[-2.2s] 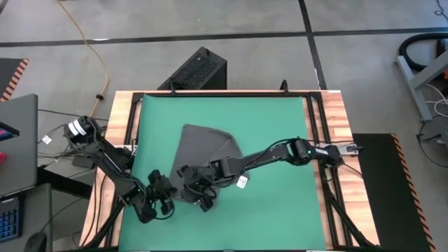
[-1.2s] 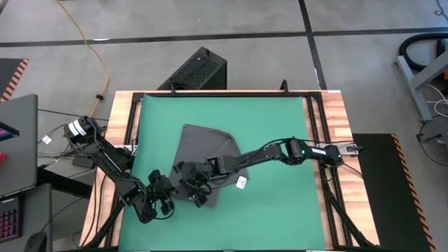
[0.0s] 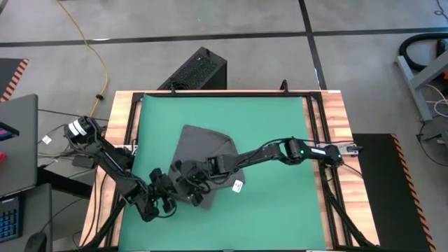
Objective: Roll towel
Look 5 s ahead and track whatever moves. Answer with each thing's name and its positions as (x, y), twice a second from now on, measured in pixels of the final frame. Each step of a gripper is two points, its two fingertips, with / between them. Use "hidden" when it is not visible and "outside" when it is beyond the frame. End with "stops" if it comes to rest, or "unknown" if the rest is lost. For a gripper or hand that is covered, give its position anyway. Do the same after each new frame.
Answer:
robot's left gripper: (180, 188)/(180, 188) (178, 192)/(178, 192) (166, 192)/(166, 192) (185, 198)/(185, 198) (202, 206)/(202, 206) (212, 205)/(212, 205) (212, 203)/(212, 203) (213, 206)/(213, 206) (209, 208)/(209, 208) (206, 205)/(206, 205) (203, 206)/(203, 206)
robot's right gripper: (171, 192)/(171, 192) (173, 194)/(170, 190) (175, 195)/(171, 188) (218, 180)/(214, 173) (238, 186)/(236, 179) (247, 183)/(248, 177) (247, 184)/(248, 177) (245, 183)/(246, 177) (240, 184)/(242, 177) (237, 187)/(240, 180) (237, 191)/(234, 182)

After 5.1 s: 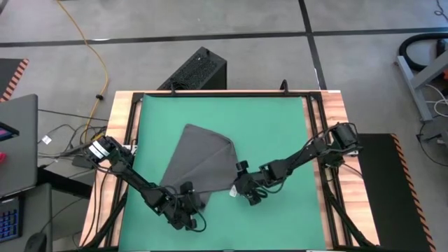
robot's left gripper: (203, 206)/(203, 206) (202, 206)/(202, 206) (202, 206)/(202, 206) (202, 206)/(202, 206) (202, 207)/(202, 207) (202, 208)/(202, 208) (201, 209)/(201, 209) (201, 208)/(201, 208) (201, 199)/(201, 199) (177, 173)/(177, 173) (174, 179)/(174, 179)
robot's right gripper: (237, 192)/(234, 182) (240, 185)/(237, 178) (236, 184)/(235, 183) (220, 165)/(220, 164) (202, 149)/(202, 148) (185, 138)/(185, 137) (186, 127)/(186, 126) (185, 129)/(185, 121) (189, 130)/(187, 118) (216, 176)/(212, 166) (188, 196)/(188, 192)

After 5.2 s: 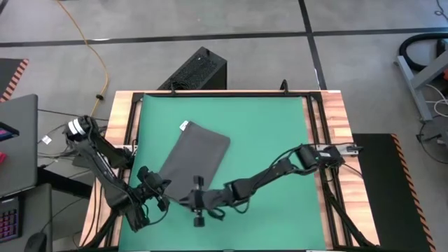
gray towel: (194, 165) (197, 167) (201, 170) (204, 173) stops
robot's left gripper: (172, 182)/(172, 182) (171, 187)/(171, 187) (176, 198)/(176, 198) (180, 209)/(179, 212) (166, 214)/(162, 224) (173, 208)/(169, 216) (176, 215)/(170, 221) (181, 213)/(175, 218) (175, 208)/(170, 214) (177, 205)/(172, 210) (178, 203)/(173, 208)
robot's right gripper: (180, 202)/(180, 198) (185, 201)/(186, 198) (212, 212)/(213, 209) (220, 209)/(221, 206) (262, 206)/(262, 196) (272, 196)/(272, 186) (244, 203)/(239, 195) (230, 212)/(223, 205) stops

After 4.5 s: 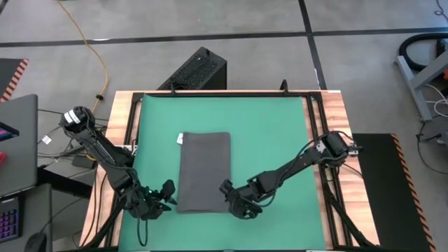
gray towel: (204, 173) (204, 173) (205, 173) (206, 173) (206, 172) (206, 172) (206, 173) (209, 176) (212, 180) (216, 183) (220, 184)
robot's left gripper: (177, 205)/(172, 210) (178, 203)/(173, 208) (184, 206)/(179, 209) (183, 208)/(181, 209) (182, 206)/(181, 206) (181, 206)/(181, 206) (181, 206)/(181, 206) (187, 206)/(187, 206) (192, 213)/(192, 213) (192, 213)/(192, 213) (192, 209)/(192, 209)
robot's right gripper: (232, 209)/(225, 202) (231, 209)/(223, 202) (231, 208)/(223, 202) (229, 205)/(222, 198) (233, 208)/(226, 201) (233, 209)/(226, 202) (229, 204)/(222, 198) (229, 206)/(227, 203) (229, 209)/(229, 209) (235, 220)/(235, 219) (237, 225)/(237, 225)

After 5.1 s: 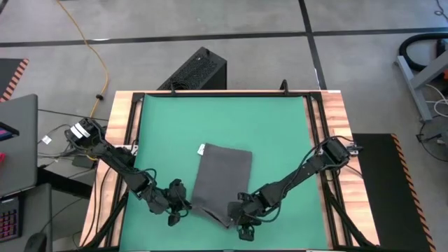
gray towel: (221, 184) (224, 184) (227, 184) (228, 182) (230, 179) stops
robot's left gripper: (192, 208)/(192, 208) (195, 208)/(195, 208) (198, 205)/(198, 205) (198, 202)/(198, 202) (201, 200)/(201, 200) (201, 198)/(201, 198) (201, 197)/(201, 197) (201, 197)/(201, 197) (201, 197)/(201, 197) (202, 198)/(202, 198) (198, 196)/(198, 200)
robot's right gripper: (236, 226)/(236, 226) (240, 226)/(240, 226) (241, 227)/(241, 227) (246, 222)/(247, 222) (249, 220)/(249, 219) (251, 217)/(254, 215) (251, 214)/(253, 210) (240, 208)/(240, 207) (244, 211)/(244, 210) (248, 212)/(248, 211) (249, 212)/(249, 212)

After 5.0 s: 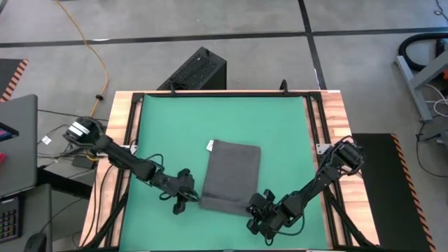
gray towel: (232, 178) (232, 178) (232, 178) (232, 178) (232, 178) (232, 178) (232, 178) (232, 178) (230, 181) (230, 185) (233, 187)
robot's left gripper: (198, 196)/(198, 200) (202, 202)/(202, 202) (208, 204)/(208, 204) (208, 201)/(208, 201) (206, 201)/(206, 201) (206, 201)/(206, 201) (206, 200)/(206, 200) (205, 199)/(205, 199) (206, 202)/(206, 202) (207, 214)/(207, 214) (207, 213)/(207, 213)
robot's right gripper: (249, 212)/(249, 212) (249, 212)/(250, 212) (250, 213)/(250, 212) (250, 213)/(250, 213) (249, 214)/(250, 211) (247, 223)/(243, 209) (249, 222)/(245, 209) (252, 219)/(253, 207) (252, 210)/(252, 209) (252, 222)/(252, 221) (252, 222)/(252, 221)

